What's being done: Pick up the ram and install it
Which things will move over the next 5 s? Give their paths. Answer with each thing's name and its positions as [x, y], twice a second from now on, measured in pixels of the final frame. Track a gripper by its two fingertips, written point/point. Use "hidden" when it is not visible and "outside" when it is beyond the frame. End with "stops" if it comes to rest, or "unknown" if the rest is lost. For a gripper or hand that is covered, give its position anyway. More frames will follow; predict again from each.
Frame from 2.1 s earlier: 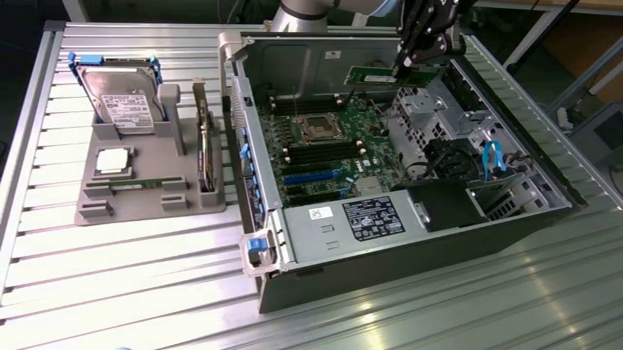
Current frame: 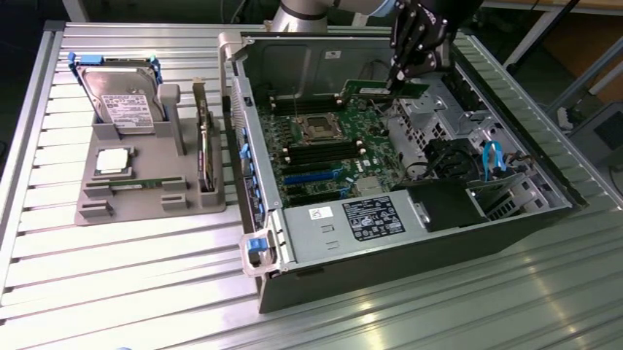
green RAM stick: [385, 89] [385, 90] [385, 90] [384, 91] [384, 92] [383, 93] [383, 94] [382, 95] [381, 96] [381, 97] [379, 101]
black robot gripper: [393, 90]/[392, 85] [393, 91]/[392, 86] [392, 92]/[391, 87] [392, 93]/[391, 87] [391, 94]/[390, 88] [391, 95]/[390, 89] [391, 96]/[390, 90] [390, 97]/[389, 91] [390, 98]/[389, 92] [389, 99]/[388, 93] [388, 103]/[387, 97]

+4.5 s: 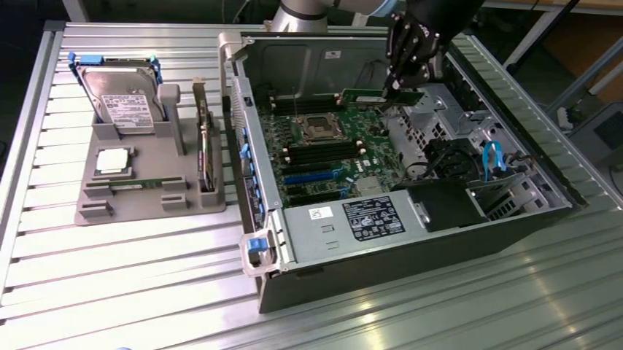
green RAM stick: [381, 97] [379, 101] [378, 104] [377, 106] [376, 107] [373, 114] [370, 121] [368, 123] [367, 125] stops
black robot gripper: [389, 99]/[388, 93] [388, 103]/[387, 97] [386, 106]/[385, 100] [385, 108]/[384, 102] [384, 109]/[383, 104] [381, 116]/[380, 110] [378, 123]/[377, 117] [376, 125]/[375, 119] [375, 127]/[374, 121] stops

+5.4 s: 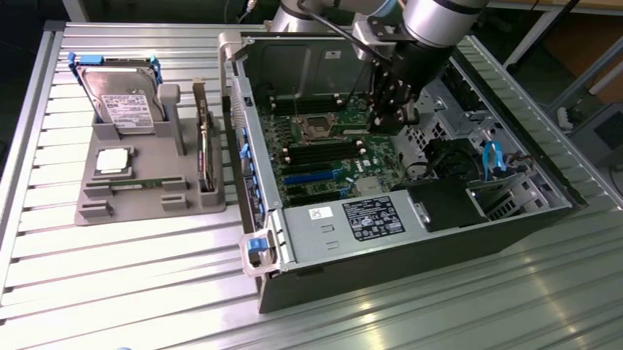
green RAM stick: [364, 129] [362, 132] [355, 136] [344, 142] [339, 144] [334, 145] [329, 147] stops
black robot gripper: [372, 131]/[371, 125] [370, 134]/[369, 128] [362, 138]/[361, 133] [350, 144]/[349, 138] [346, 145]/[345, 140] [341, 146]/[340, 141] [336, 148]/[335, 143] stops

